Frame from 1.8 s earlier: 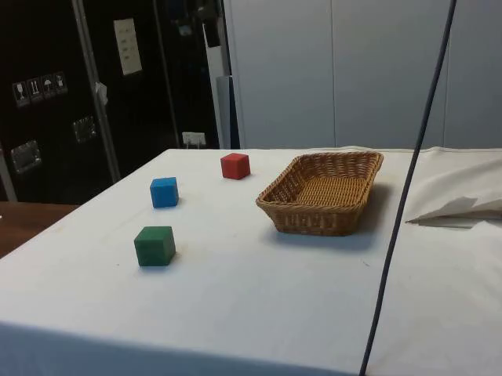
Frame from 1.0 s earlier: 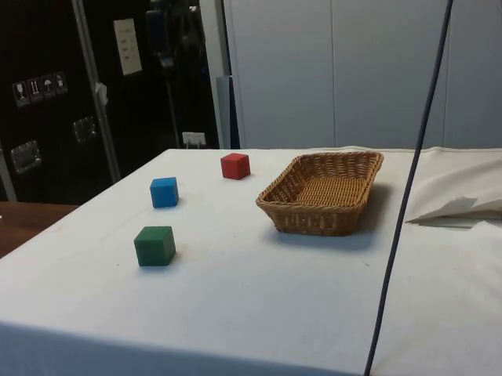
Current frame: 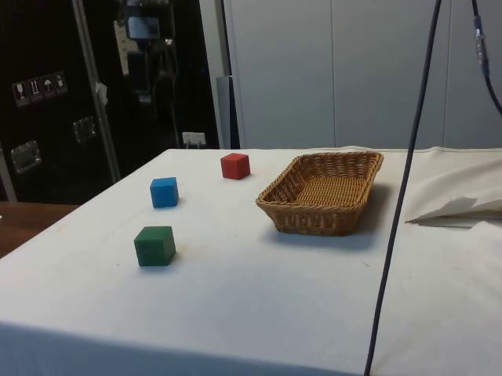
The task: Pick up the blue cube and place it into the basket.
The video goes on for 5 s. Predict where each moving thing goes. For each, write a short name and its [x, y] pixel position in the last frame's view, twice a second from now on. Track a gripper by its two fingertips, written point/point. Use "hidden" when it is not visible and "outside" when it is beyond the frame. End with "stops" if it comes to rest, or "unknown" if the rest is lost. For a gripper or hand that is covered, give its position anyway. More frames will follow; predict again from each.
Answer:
robot gripper: [149, 119]/[166, 99] [148, 134]/[161, 117] [141, 150]/[153, 131] [146, 160]/[155, 141] [151, 170]/[158, 152] [155, 180]/[159, 162] [158, 185]/[161, 167] [162, 185]/[165, 167] [161, 191]/[164, 173] [161, 198]/[164, 181] [161, 200]/[164, 184]

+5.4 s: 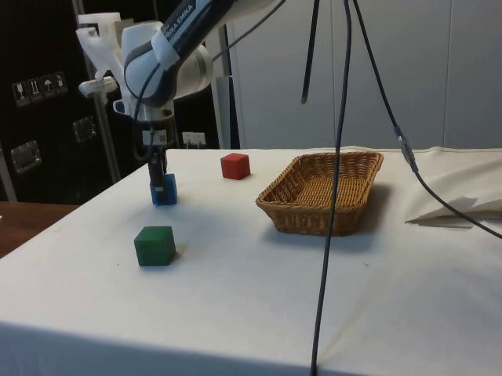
blue cube: [163, 190] [166, 163] [167, 138] [168, 123] [177, 118] [192, 115] [196, 112] [201, 110] [221, 106] [240, 102] [264, 99]
robot gripper: [161, 198]/[164, 186] [163, 170]/[167, 158] [163, 144]/[169, 134] [163, 130]/[170, 120] [173, 126]/[179, 115] [188, 123]/[195, 111] [193, 120]/[199, 109] [198, 117]/[204, 106] [216, 113]/[223, 102] [235, 109]/[242, 98] [260, 108]/[266, 96]

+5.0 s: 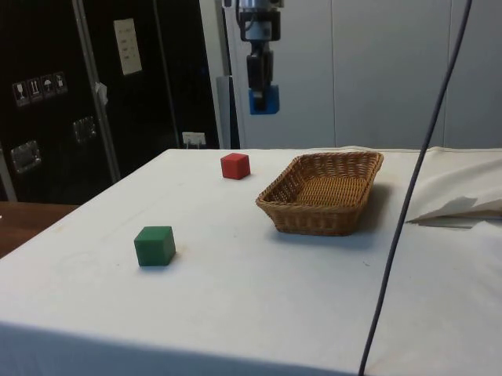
blue cube: [264, 99] [292, 98] [314, 110] [327, 133] [329, 152] [331, 165] [333, 177] stops
robot gripper: [260, 108]/[266, 96] [289, 107]/[294, 95] [311, 119]/[316, 106] [323, 142]/[328, 129] [325, 161]/[331, 148] [326, 174]/[333, 159] [327, 186]/[335, 169] [321, 178]/[331, 163] [314, 166]/[325, 152] [303, 152]/[315, 140] [288, 136]/[299, 126]

